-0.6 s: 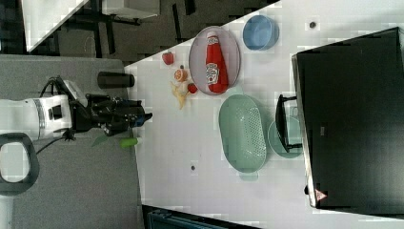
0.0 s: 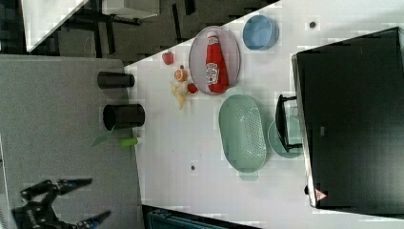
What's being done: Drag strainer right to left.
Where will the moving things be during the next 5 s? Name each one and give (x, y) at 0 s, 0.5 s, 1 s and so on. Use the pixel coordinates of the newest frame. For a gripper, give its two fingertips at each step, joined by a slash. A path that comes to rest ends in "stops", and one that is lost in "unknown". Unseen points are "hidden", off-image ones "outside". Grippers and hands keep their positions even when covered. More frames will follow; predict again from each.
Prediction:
green oval strainer: (243, 133) (243, 133) (242, 134) (239, 136) (237, 137) (231, 138) (213, 138) (200, 142) (190, 146) (183, 148) (176, 147)
black robot gripper: (92, 181)/(111, 213) (166, 154)/(178, 182) (222, 133)/(229, 158) (225, 132)/(231, 156) (229, 131)/(232, 155) (227, 129)/(229, 153) (208, 128)/(210, 151) (197, 132)/(199, 154) (189, 136)/(191, 158) (183, 137)/(185, 158) (177, 137)/(178, 157)

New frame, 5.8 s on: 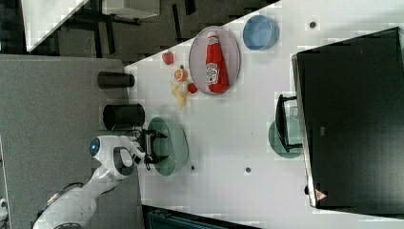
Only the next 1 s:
black robot gripper: (167, 137)/(169, 157) (134, 115)/(144, 135) (103, 94)/(121, 115)

